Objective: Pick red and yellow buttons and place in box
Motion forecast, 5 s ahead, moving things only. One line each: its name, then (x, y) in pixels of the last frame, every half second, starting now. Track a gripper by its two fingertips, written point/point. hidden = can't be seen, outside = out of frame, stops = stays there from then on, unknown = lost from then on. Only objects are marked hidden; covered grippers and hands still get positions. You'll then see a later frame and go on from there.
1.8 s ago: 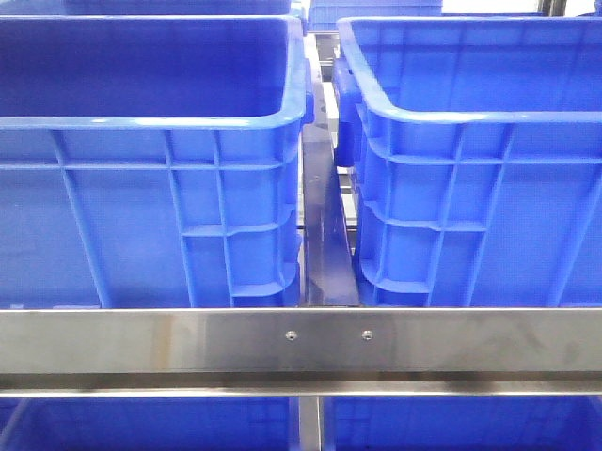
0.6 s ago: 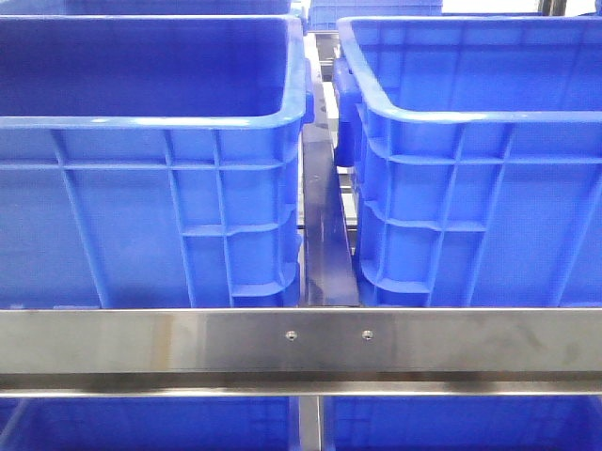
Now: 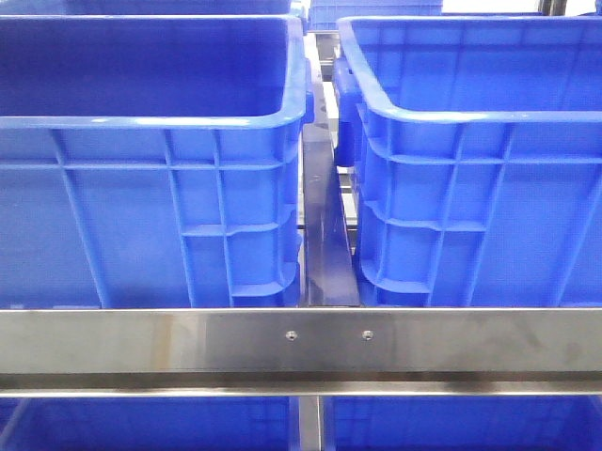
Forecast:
left gripper: outside outside outside outside (88, 161)/(162, 158) (107, 173)/(154, 171) (122, 133)/(156, 130) outside outside outside outside

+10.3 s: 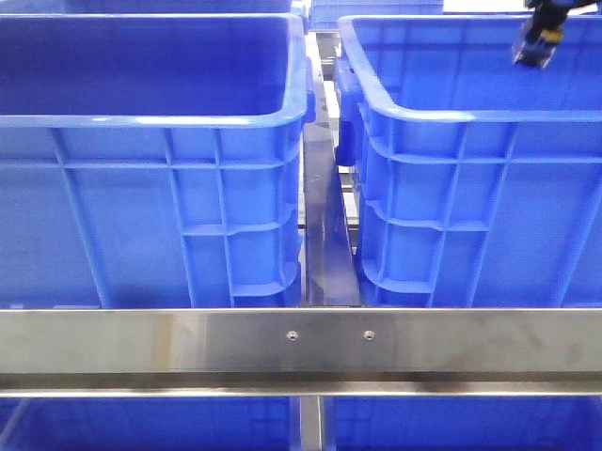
red push button: (540, 37) (512, 103) hidden (486, 122) stops
right gripper: (532, 25)/(557, 29) (495, 94)/(520, 101) (468, 125)/(499, 130) (471, 104)/(528, 106) outside outside outside outside outside outside outside

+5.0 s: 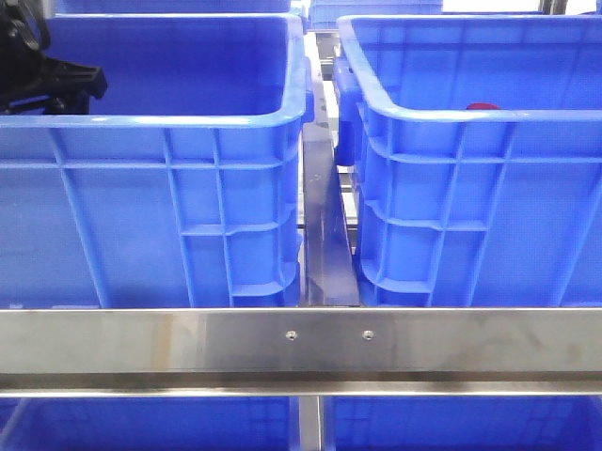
left gripper: (4, 155)/(73, 151) (12, 123)/(68, 119) (19, 90)/(63, 88) (25, 64)/(59, 62) outside outside outside outside outside outside outside

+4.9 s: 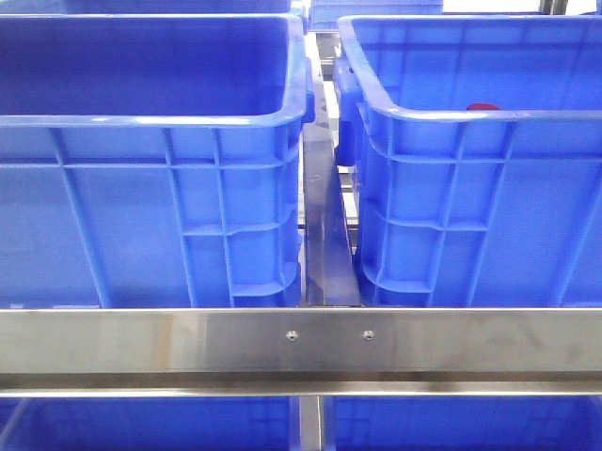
right gripper: outside outside outside outside outside outside outside outside (576, 99)/(600, 104) (575, 79)/(600, 84) (584, 18)/(600, 23)

